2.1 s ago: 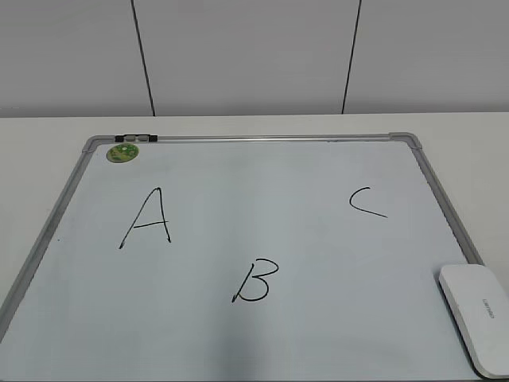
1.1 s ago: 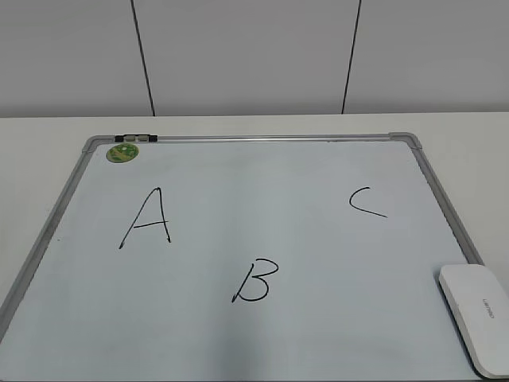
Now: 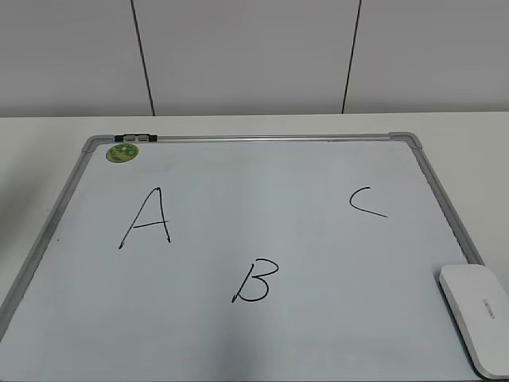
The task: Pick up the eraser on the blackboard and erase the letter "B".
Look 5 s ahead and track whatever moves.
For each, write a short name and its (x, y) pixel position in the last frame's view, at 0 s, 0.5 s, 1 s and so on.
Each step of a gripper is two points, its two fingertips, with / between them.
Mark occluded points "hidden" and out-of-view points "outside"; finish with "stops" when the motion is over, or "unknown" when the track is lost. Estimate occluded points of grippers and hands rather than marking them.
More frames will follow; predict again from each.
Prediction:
robot's left gripper: outside outside/(17, 158) (22, 208)/(42, 208) (41, 224)/(59, 225) (51, 231)/(68, 231) (63, 231)/(65, 231) stops
robot's right gripper: outside outside outside outside outside outside outside outside outside outside (483, 308)/outside

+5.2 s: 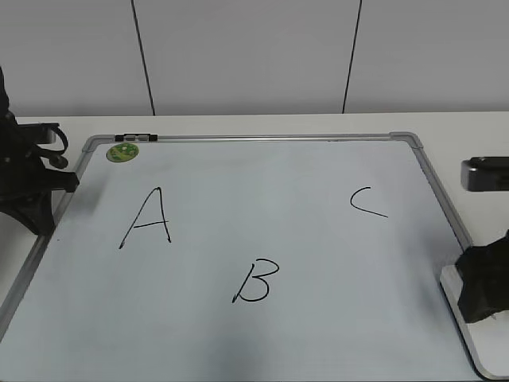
white eraser: (481, 321) (481, 321) (481, 321) (481, 321) (480, 320) (430, 283) (358, 250) (315, 268) (284, 280) (253, 290) (261, 279)
robot's right gripper: (472, 319)/outside (464, 318)/outside (470, 320)/outside (452, 322)/(507, 320) (458, 322)/(505, 319) (436, 275)/(483, 274) (324, 246)/(361, 236) (285, 274)/(320, 260) (254, 286)/(290, 268) (217, 294)/(254, 275) (240, 275)/(276, 255)

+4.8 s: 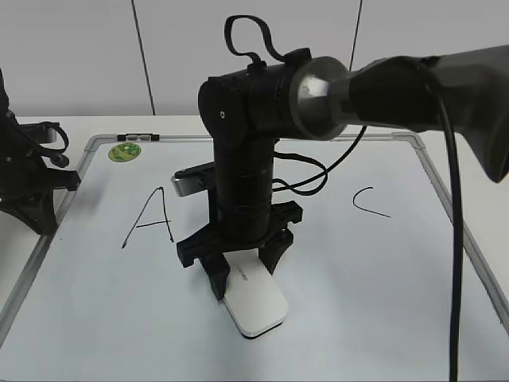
white eraser: (249, 291) (273, 266) (309, 241) (376, 237) (443, 232) (455, 228) (449, 224) (445, 224) (442, 228) stops
robot's left gripper: (68, 231)/(70, 231) (67, 232)/(68, 231) (66, 232)/(68, 232) (66, 231)/(67, 231) (65, 232)/(67, 232) (65, 231)/(67, 231) (65, 231)/(67, 231) (65, 231)/(67, 231) (64, 232)/(67, 232) (8, 190)/(58, 190) outside/(17, 149)
robot's right gripper: (223, 289)/(261, 270) (251, 266)/(286, 247) (289, 241)/(323, 226) (421, 234)/(462, 223) (439, 233)/(481, 230) (428, 227)/(468, 224) (425, 224)/(465, 222) (420, 226)/(458, 223) (414, 231)/(463, 228) (410, 193)/(459, 191) (449, 213)/(498, 214)

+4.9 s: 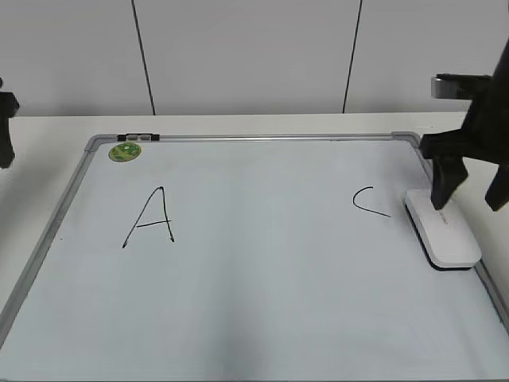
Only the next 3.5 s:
robot's left gripper: outside/(27, 158) outside outside stops
robot's right gripper: (439, 205)/(487, 206) (472, 206)/outside outside outside outside stops

